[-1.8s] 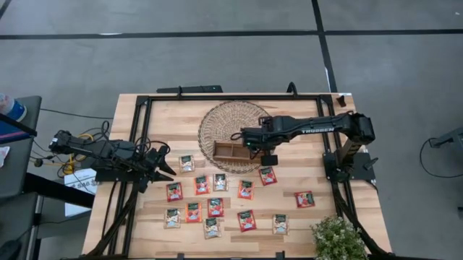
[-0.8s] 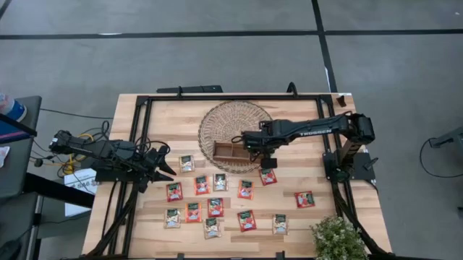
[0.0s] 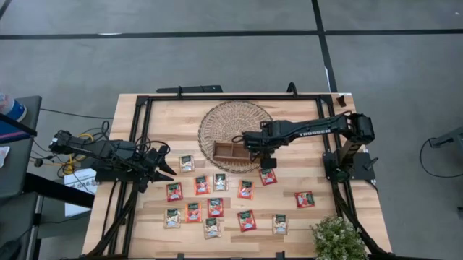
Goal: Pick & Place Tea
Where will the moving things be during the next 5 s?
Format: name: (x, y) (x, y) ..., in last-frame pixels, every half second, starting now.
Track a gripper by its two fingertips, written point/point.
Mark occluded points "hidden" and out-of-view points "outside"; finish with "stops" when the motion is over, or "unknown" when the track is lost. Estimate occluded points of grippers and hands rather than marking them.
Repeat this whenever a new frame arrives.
robot's right gripper: (263, 147)/(263, 147) (264, 149)/(264, 144) (254, 179)/(253, 172) (251, 185)/(250, 177) (252, 191)/(251, 184) (247, 187)/(247, 180) (248, 189)/(248, 183) (247, 187)/(247, 185) (247, 187)/(247, 187) (248, 180)/(248, 180) (256, 144)/(256, 144)

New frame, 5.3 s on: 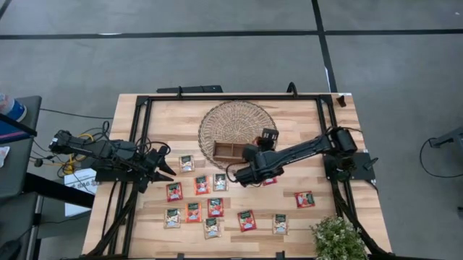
robot's right gripper: (263, 139)/(263, 139) (263, 143)/(263, 143) (262, 142)/(262, 142) (261, 144)/(261, 144) (261, 146)/(261, 146) (259, 146)/(259, 146) (260, 144)/(260, 144) (260, 145)/(260, 143) (260, 146)/(261, 142) (263, 141)/(264, 137) (283, 140)/(283, 139)

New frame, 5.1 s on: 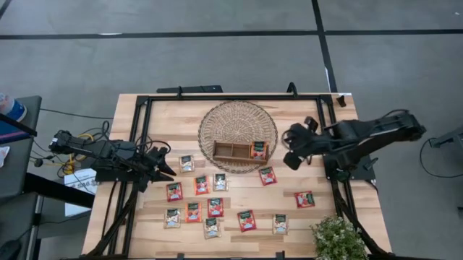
orange tea packet: (202, 185) (202, 185) (202, 185) (202, 185) (202, 185) (202, 185) (202, 185) (202, 185) (203, 182) (213, 173) (223, 165)
robot's left gripper: (176, 176)/(174, 180) (186, 165)/(185, 169) (196, 178)/(196, 183) (203, 182)/(204, 187) (204, 180)/(205, 185) (203, 179)/(205, 187) (200, 173)/(203, 182) (202, 174)/(203, 182) (200, 175)/(201, 180) (203, 174)/(203, 174) (211, 163)/(211, 163)
robot's right gripper: (284, 141)/(284, 141) (284, 151)/(284, 151) (287, 151)/(287, 151) (285, 159)/(285, 159) stops

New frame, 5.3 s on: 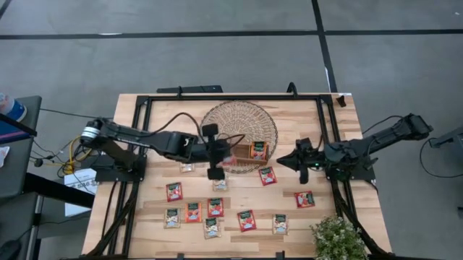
orange tea packet: (229, 160) (248, 150) (248, 148) (246, 148) (244, 148) (245, 146) (246, 145) (246, 144) (247, 144) (249, 142) (255, 138)
robot's left gripper: (229, 148)/(229, 149) (240, 138)/(240, 138) (244, 137)/(244, 137) (244, 138)/(244, 138) (237, 136)/(237, 136) (241, 135)/(241, 135) (242, 136)/(242, 136) (242, 136)/(242, 136) (241, 133)/(241, 134) (231, 115)/(233, 122) (209, 131)/(212, 139)
robot's right gripper: (276, 161)/(276, 161) (263, 150)/(264, 145) (252, 140)/(254, 134) (244, 138)/(246, 132) (246, 143)/(247, 136) (244, 143)/(245, 136) (243, 138)/(244, 134) (244, 137)/(244, 137) (244, 136)/(244, 136) (247, 135)/(247, 135) (255, 138)/(255, 138)

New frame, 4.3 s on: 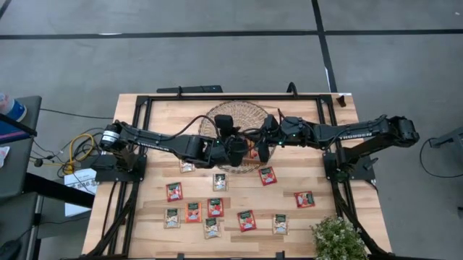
orange tea packet: (247, 144) (252, 139) (257, 137) (258, 142) (259, 147) stops
robot's left gripper: (240, 126)/(241, 131) (219, 119)/(222, 127) (197, 126)/(202, 134) (202, 137)/(207, 144) (199, 137)/(203, 144) (195, 137)/(200, 143) stops
robot's right gripper: (244, 136)/(244, 136) (252, 138)/(252, 138) (264, 132)/(264, 132) (266, 139)/(266, 139) (262, 146)/(262, 146) (265, 145)/(265, 145) (263, 147)/(263, 147) (262, 148)/(262, 148) stops

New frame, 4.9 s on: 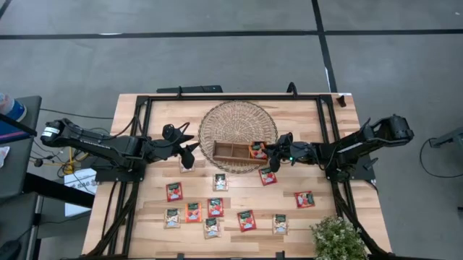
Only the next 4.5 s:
robot's right gripper: (262, 150)/(264, 147) (266, 150)/(268, 148) (263, 146)/(264, 141) (261, 141)/(262, 137) (261, 143)/(261, 139) (258, 141)/(259, 137) (258, 140)/(259, 135) (261, 141)/(262, 136) (261, 142)/(261, 138) (262, 148)/(262, 144)

